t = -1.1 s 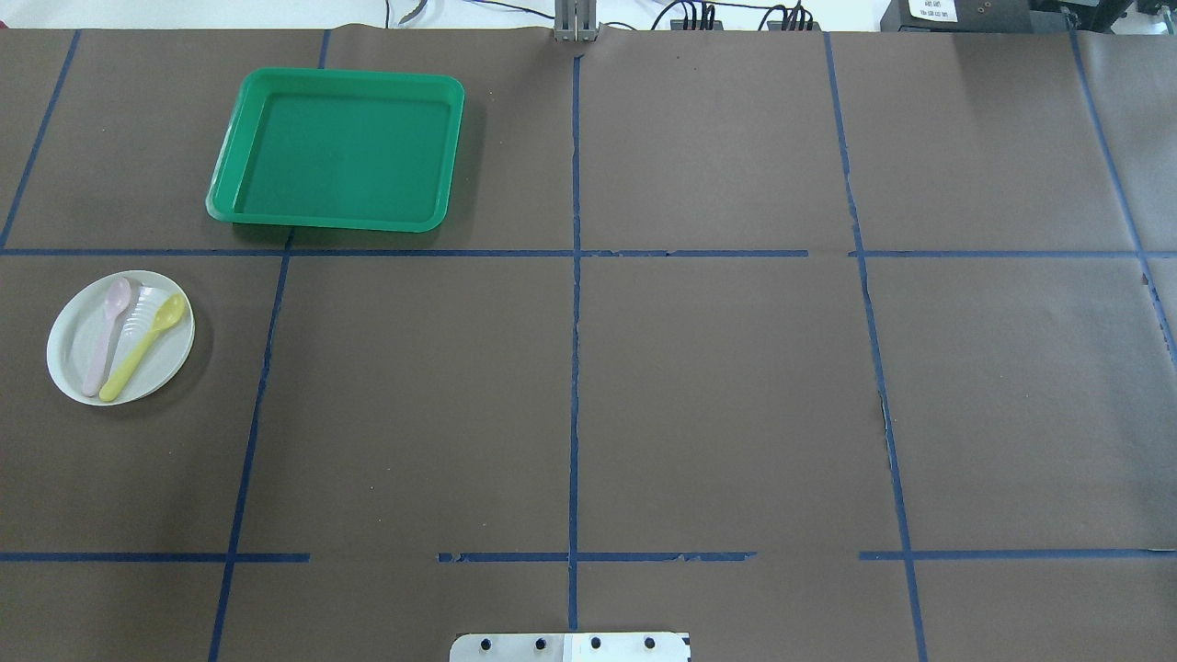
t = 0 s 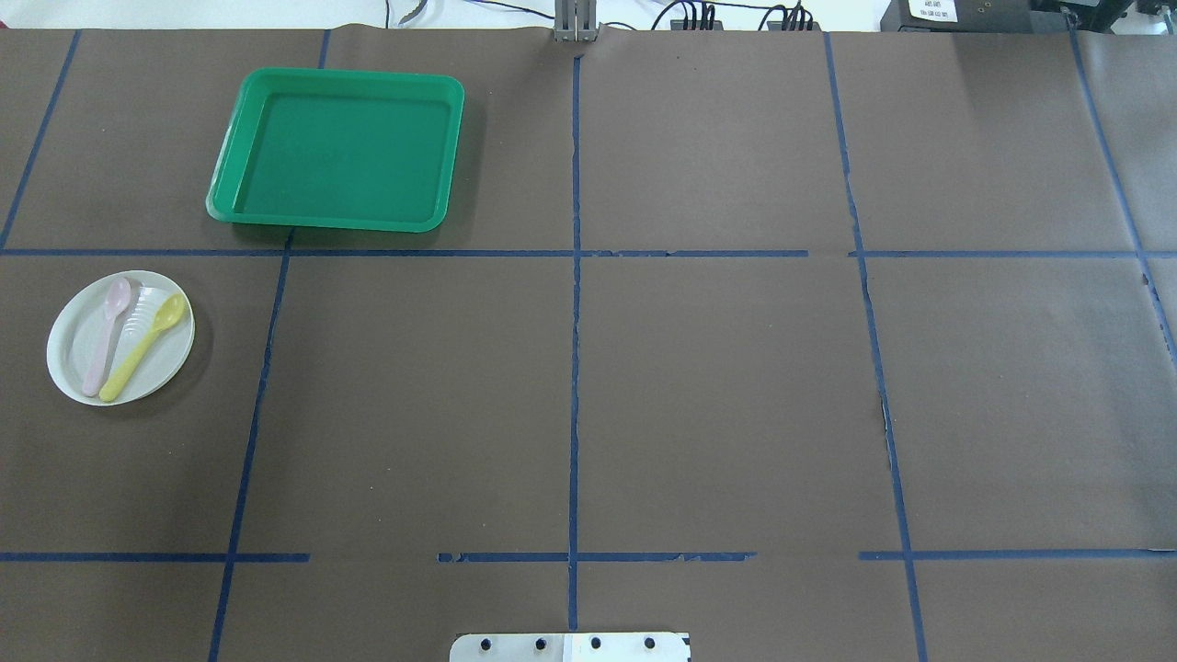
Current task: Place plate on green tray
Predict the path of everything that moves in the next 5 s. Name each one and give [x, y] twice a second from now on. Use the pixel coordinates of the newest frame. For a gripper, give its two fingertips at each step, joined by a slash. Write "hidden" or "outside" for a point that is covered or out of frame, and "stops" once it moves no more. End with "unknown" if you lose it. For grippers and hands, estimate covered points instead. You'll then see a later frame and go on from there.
white plate with plastic cutlery: [120, 338] [120, 338] [120, 338] [120, 338] [120, 338] [120, 338] [123, 339] [149, 325] [204, 267] [272, 185] [309, 140]
black robot gripper: outside outside outside [74, 326]/[7, 331] [74, 329]/[30, 333] [77, 329]/[44, 334] [71, 331]/[59, 336] [89, 320]/[80, 324] [139, 266]/[131, 270] [208, 188]/[200, 194] [247, 144]/[239, 149]

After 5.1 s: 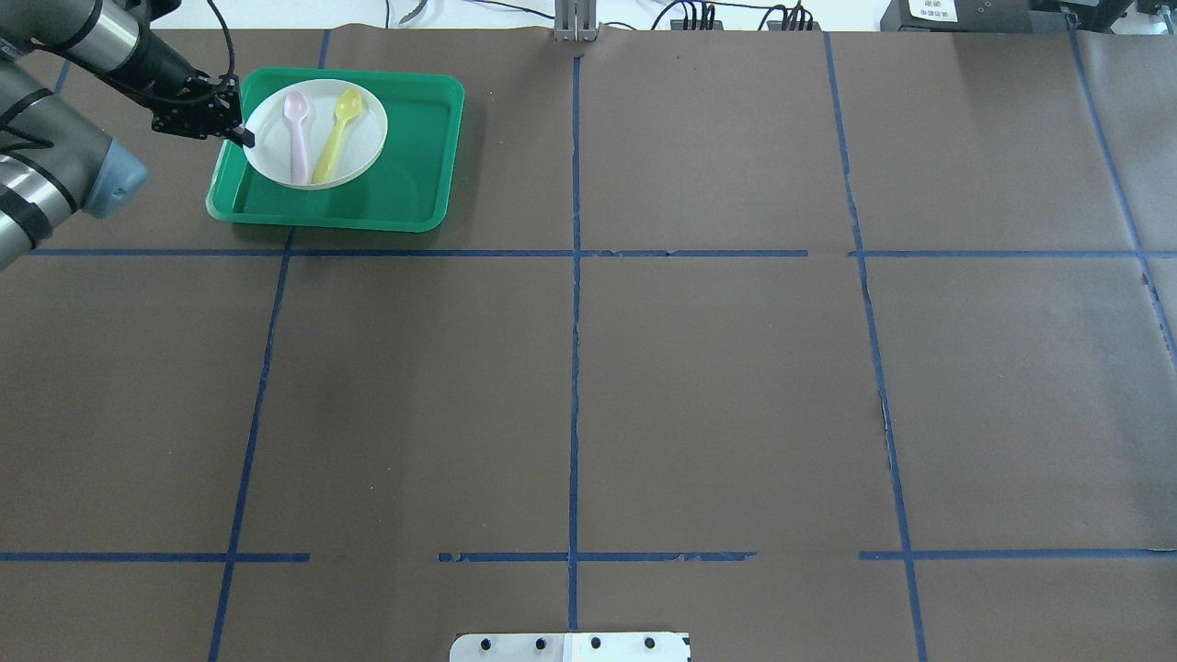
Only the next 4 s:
white plate with plastic cutlery: [314, 134] [330, 129] [335, 135] [340, 141] stops
black robot gripper: [252, 138]/[245, 143] [269, 133]/[261, 138] [224, 138]/[196, 144] [173, 144]/[121, 151] [121, 150]/[47, 157] outside outside outside outside

